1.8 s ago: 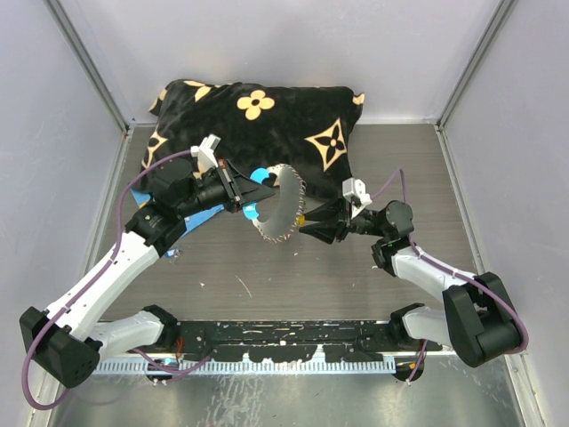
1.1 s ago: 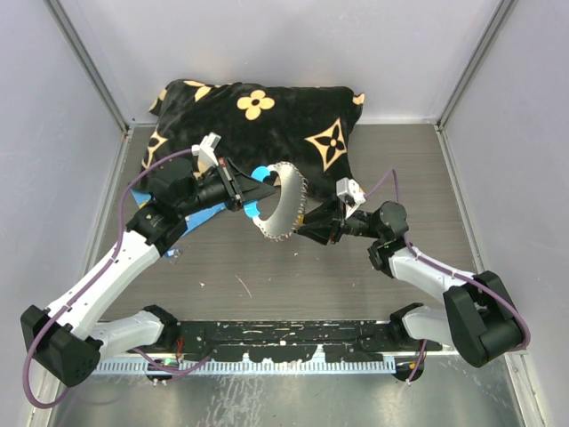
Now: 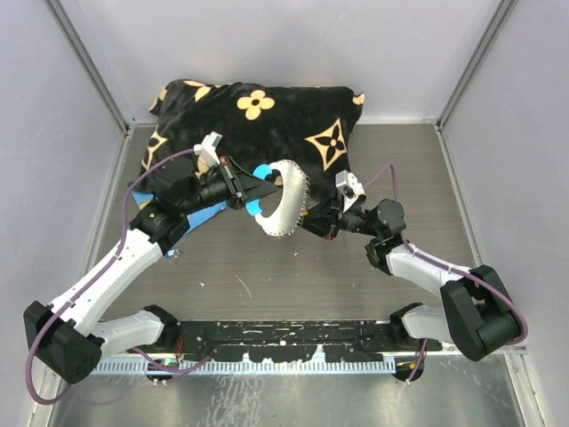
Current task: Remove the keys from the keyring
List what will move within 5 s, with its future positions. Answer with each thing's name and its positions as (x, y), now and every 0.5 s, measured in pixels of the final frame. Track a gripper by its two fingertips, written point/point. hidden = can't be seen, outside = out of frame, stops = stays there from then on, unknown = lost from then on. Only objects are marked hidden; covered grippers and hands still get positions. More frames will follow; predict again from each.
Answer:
large metal keyring with blue handle: (278, 198) (272, 195) (269, 199) (278, 208) (290, 218) (302, 228) (314, 237) (319, 242) (319, 244) stops
key with yellow tag: (304, 213) (300, 210) (304, 205) (311, 208) (318, 215) (325, 221) (332, 227) stops
robot's left gripper: (275, 187)/(276, 187) (270, 183)/(270, 183) (264, 189)/(265, 188) (269, 203)/(269, 203) (264, 211)/(269, 208) (255, 212)/(262, 213) (278, 226)/(284, 240) (297, 224)/(315, 253) (300, 217)/(318, 245) (304, 222)/(308, 228) (303, 226)/(306, 233)
robot's right gripper: (292, 220)/(292, 218) (290, 218)/(290, 217) (299, 214)/(299, 213) (314, 221)/(314, 220) (322, 220)/(322, 219) (332, 213)/(333, 212) (336, 217)/(336, 216) (333, 218)/(333, 217) (331, 220)/(331, 219) (334, 218)/(334, 217) (342, 217)/(342, 216)

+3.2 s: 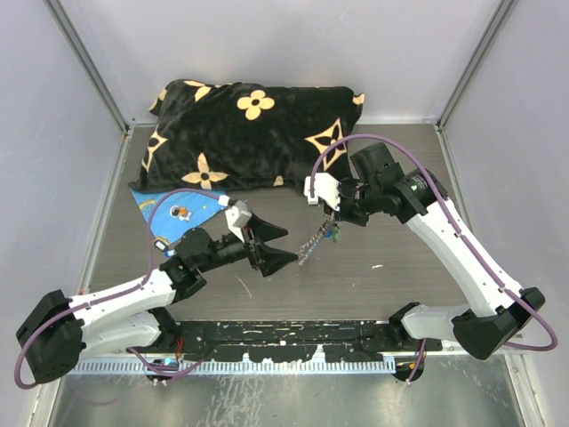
large metal keyring with blue handle: (318, 240) (319, 242) (319, 244) (320, 246) (320, 248) (320, 250) (321, 252) (321, 254) (322, 256) stops
robot's left gripper: (288, 232)/(297, 254) (297, 216)/(317, 245) (301, 215)/(316, 239) (304, 222)/(308, 228) (304, 230)/(307, 237) (302, 238)/(303, 245) (296, 233)/(298, 240) (296, 234)/(300, 248) (284, 221)/(294, 251) (291, 225)/(297, 243) (310, 226)/(312, 234)
robot's right gripper: (335, 218)/(336, 217) (332, 218)/(332, 217) (331, 221)/(331, 219) (338, 216)/(338, 215) (341, 217)/(341, 216) (328, 225)/(328, 224) (330, 227)/(330, 226) (330, 228)/(330, 227) (329, 230)/(329, 229) (329, 233)/(329, 231) (330, 237)/(330, 235)

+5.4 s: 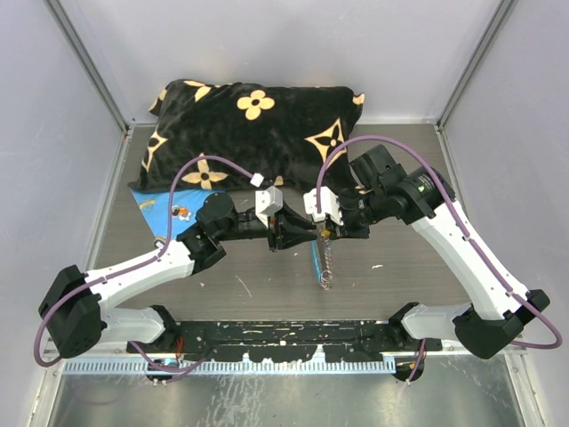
robot's left gripper: (316, 228)/(317, 236) (319, 233)/(319, 238) (314, 233)/(314, 235) (315, 242)/(315, 245) (318, 241)/(319, 248) (318, 237)/(320, 244) (322, 232)/(324, 241) (323, 234)/(325, 244) (299, 216)/(309, 238) (294, 230)/(317, 243) (297, 223)/(325, 228)
robot's right gripper: (330, 237)/(330, 236) (330, 237)/(330, 236) (330, 237)/(330, 236) (330, 237)/(330, 236) (330, 237)/(330, 236) (330, 237)/(330, 236) (330, 238)/(330, 237) (330, 240)/(330, 239) (330, 230)/(330, 228) (320, 218)/(320, 217) (314, 219)/(315, 218)

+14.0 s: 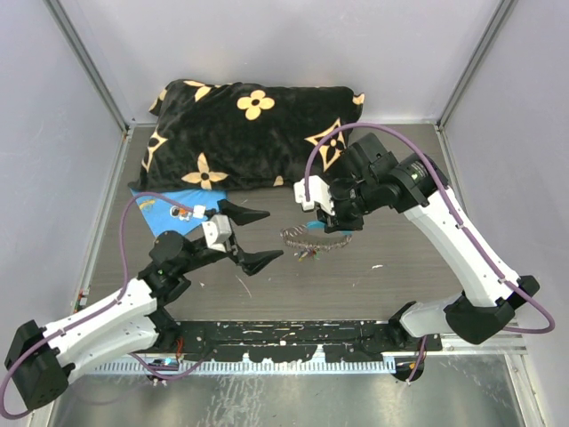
large metal keyring with blue handle: (317, 237) (317, 237) (319, 237) (317, 233) (311, 226) (309, 217) (311, 208) stops
key with yellow tag: (303, 255) (305, 258) (303, 256) (307, 256) (303, 255) (303, 249) (303, 240) (305, 226) (300, 225) (300, 226) (304, 228)
keys with green, red and blue tags: (314, 254) (318, 259) (314, 255) (320, 255) (317, 252) (317, 247) (317, 241) (319, 228) stops
robot's left gripper: (270, 214)/(283, 250) (294, 220)/(302, 246) (304, 231)/(306, 241) (307, 236)/(308, 240) (301, 230)/(302, 235) (268, 224)/(276, 247) (302, 229)/(309, 249) (306, 222)/(310, 230) (304, 224)/(304, 225) (301, 227)/(302, 230) (299, 225)/(305, 237)
robot's right gripper: (325, 230)/(325, 229) (324, 231)/(324, 230) (324, 232)/(323, 230) (325, 231)/(323, 221) (321, 230)/(321, 229) (327, 204)/(327, 202) (328, 205)/(327, 203) stops

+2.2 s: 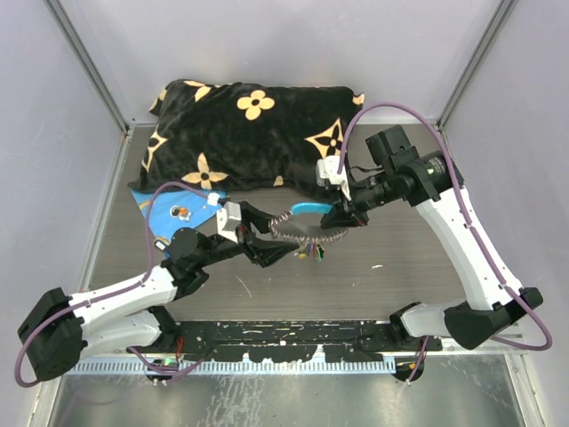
large metal keyring with blue handle: (309, 223) (310, 214) (311, 205) stops
key with yellow tag: (302, 254) (303, 246) (303, 238) (303, 226) (299, 225) (301, 227) (306, 229) (306, 229) (302, 227) stops
keys with green, red and blue tags: (317, 252) (317, 245) (317, 239) (319, 229) stops
robot's left gripper: (293, 222)/(298, 242) (275, 224)/(282, 245) (304, 223)/(313, 245) (307, 223)/(310, 228) (301, 224)/(302, 225) (301, 227)/(303, 232) (298, 223)/(305, 237) (304, 227)/(306, 232) (299, 227)/(299, 227) (298, 228)/(299, 229) (297, 231)/(297, 232)
robot's right gripper: (321, 225)/(321, 224) (328, 204)/(328, 202) (327, 206)/(327, 204) (328, 206)/(328, 204) stops

